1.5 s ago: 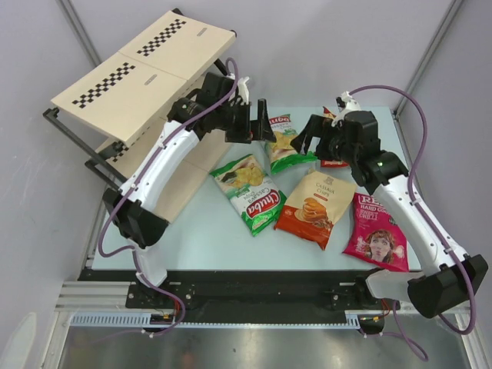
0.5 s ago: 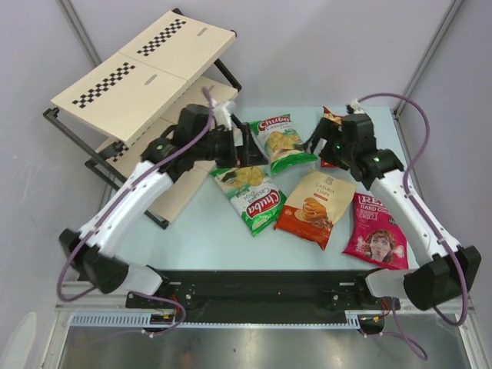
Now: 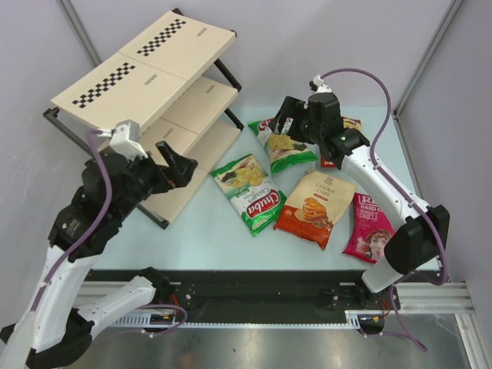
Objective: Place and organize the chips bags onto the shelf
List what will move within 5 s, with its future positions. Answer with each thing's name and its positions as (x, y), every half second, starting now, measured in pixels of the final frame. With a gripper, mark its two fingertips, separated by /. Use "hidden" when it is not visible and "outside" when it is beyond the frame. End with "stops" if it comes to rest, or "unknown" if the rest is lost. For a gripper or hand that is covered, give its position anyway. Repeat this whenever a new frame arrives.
beige three-tier shelf: (152, 114) (152, 114) (151, 114) (151, 114) (151, 114) (148, 113) (148, 113) (148, 113) (148, 113) (151, 113) (168, 111)
robot's left gripper: (168, 166)/(196, 159) (128, 172)/(157, 154) (133, 184)/(155, 162) (127, 182)/(147, 157) (126, 189)/(148, 165) (116, 197)/(140, 174) (112, 204)/(134, 180) (110, 196)/(128, 174) (115, 182)/(120, 177) (119, 181)/(121, 179) (130, 176)/(133, 174)
robot's right gripper: (270, 125)/(293, 131) (271, 118)/(291, 127) (276, 119)/(292, 127) (277, 118)/(293, 125) (280, 114)/(295, 122) (283, 113)/(299, 121) (285, 110)/(300, 120) (290, 107)/(304, 118) (300, 105)/(313, 118) (302, 109)/(314, 123) (309, 104)/(320, 118)

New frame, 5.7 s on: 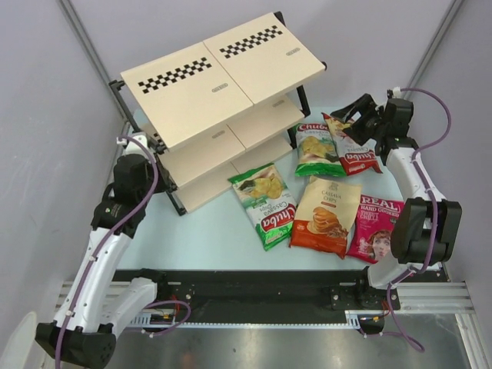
beige three-tier shelf: (221, 109) (229, 110) (230, 110) (227, 112) (226, 114) (240, 109) (245, 107) stops
green Chuba chips bag: (265, 205) (267, 207) (267, 208) (269, 211) (270, 214) stops
green Chuba chips bag: (318, 150) (323, 151) (326, 152) (328, 153) (330, 154) (339, 156) (347, 158) stops
red Chuba chips bag: (353, 144) (356, 145) (356, 146) (357, 146) (359, 147) (363, 148) (368, 147) stops
cream and orange cassava chips bag: (326, 216) (327, 218) (327, 219) (329, 221) (331, 223) stops
robot's left gripper: (162, 173)/(167, 172) (167, 177)/(173, 177) (168, 175)/(174, 174) (169, 173)/(175, 173) (162, 169)/(168, 168) (165, 146)/(170, 144) (164, 132)/(169, 130) (165, 137)/(185, 128) (156, 144)/(179, 132) (153, 176)/(177, 163) (202, 214)/(222, 205)
robot's right gripper: (332, 114)/(344, 129) (330, 108)/(343, 122) (305, 106)/(321, 116) (299, 96)/(307, 100) (304, 106)/(311, 109) (318, 118)/(325, 120) (319, 125)/(325, 127) (318, 126)/(327, 130) (313, 129)/(327, 136) (332, 131)/(347, 140) (317, 190)/(336, 195)

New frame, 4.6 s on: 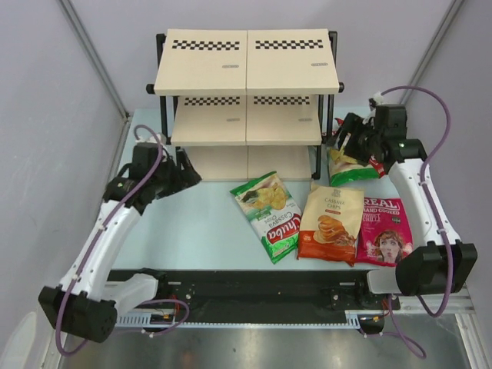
green Chuba chips bag: (269, 215) (269, 215) (269, 215) (269, 215) (271, 215) (271, 214) (269, 213) (253, 213) (240, 216) (237, 220) (238, 216)
robot's left gripper: (176, 187)/(199, 178) (209, 222)/(228, 212) (230, 231)/(248, 221) (247, 222)/(261, 213) (264, 222)/(269, 216) (258, 220)/(260, 218) (266, 213)/(267, 211) (244, 213)/(244, 213) (233, 223)/(233, 223) (230, 226)/(230, 226) (214, 226)/(227, 215)
robot's right gripper: (327, 144)/(344, 152) (314, 209)/(331, 212) (284, 251)/(304, 253) (277, 252)/(298, 255) (284, 244)/(304, 250) (279, 238)/(297, 246) (280, 233)/(298, 242) (272, 234)/(288, 243) (258, 236)/(274, 246) (249, 235)/(258, 243) (253, 231)/(253, 231)

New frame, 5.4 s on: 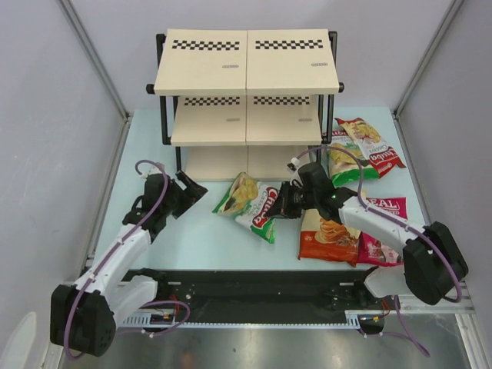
green Chuba chips bag: (249, 205) (266, 191) (261, 159) (264, 101) (274, 66) (279, 56) (281, 50) (282, 51) (292, 50) (295, 50) (296, 51)
robot's left gripper: (190, 203)/(205, 190) (177, 199)/(193, 185) (177, 199)/(193, 185) (176, 199)/(192, 184) (175, 199)/(191, 184) (176, 197)/(192, 182) (177, 190)/(193, 175) (175, 191)/(191, 177) (176, 194)/(193, 180) (178, 195)/(196, 182) (202, 187)/(222, 181)
robot's right gripper: (266, 215)/(267, 215) (275, 190)/(276, 190) (273, 161)/(273, 161) (275, 93)/(275, 93) (298, 37)/(298, 37) (298, 53)/(298, 53) (285, 64)/(285, 64) (292, 72)/(293, 73) (302, 72)/(302, 72) (294, 67)/(306, 79) (300, 86)/(318, 97)

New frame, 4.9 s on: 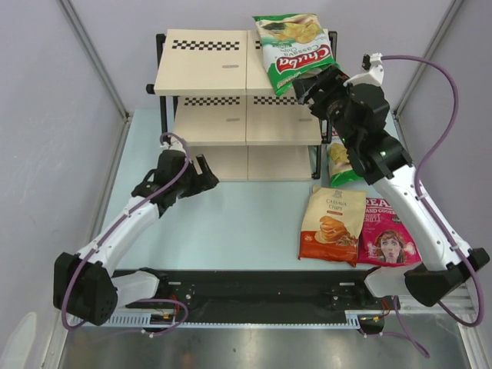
cream and orange cassava chips bag: (331, 224) (331, 224) (331, 224) (331, 224) (330, 226) (314, 224) (265, 203) (249, 194) (244, 195) (242, 200) (239, 204)
robot's left gripper: (197, 187)/(217, 180) (249, 196)/(269, 199) (274, 226)/(291, 230) (292, 218)/(308, 220) (310, 221)/(324, 222) (302, 235)/(302, 235) (260, 215)/(260, 215) (246, 200)/(246, 200) (243, 204)/(243, 204) (241, 204)/(241, 204) (238, 218)/(238, 218)
robot's right gripper: (296, 81)/(313, 92) (333, 145)/(357, 154) (342, 182)/(366, 193) (350, 190)/(373, 203) (349, 190)/(371, 203) (331, 182)/(353, 195) (291, 185)/(311, 195) (276, 209)/(297, 219) (262, 213)/(281, 224) (257, 210)/(273, 224) (256, 209)/(269, 223)

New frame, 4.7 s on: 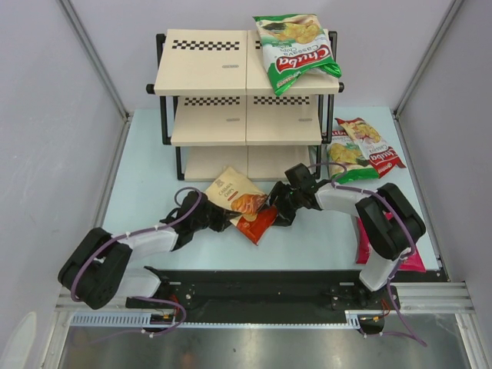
cream and orange cassava chips bag: (241, 204) (237, 204) (239, 199) (253, 198) (268, 188) (283, 161) (292, 132) (291, 118) (289, 109) (282, 111) (275, 110)
robot's left gripper: (240, 214)/(240, 214) (238, 217)/(238, 217) (241, 218)/(243, 200) (217, 204)/(223, 184) (187, 209)/(195, 188) (187, 209)/(197, 189) (189, 204)/(197, 184) (187, 206)/(195, 186) stops
robot's right gripper: (258, 211)/(270, 223) (257, 210)/(265, 219) (260, 204)/(261, 205) (278, 195)/(279, 196) (292, 199)/(293, 199) (315, 168)/(315, 169) (314, 136)/(314, 138) (315, 118)/(315, 119) (306, 114)/(306, 121) (309, 106)/(308, 122) (298, 118)/(298, 118)

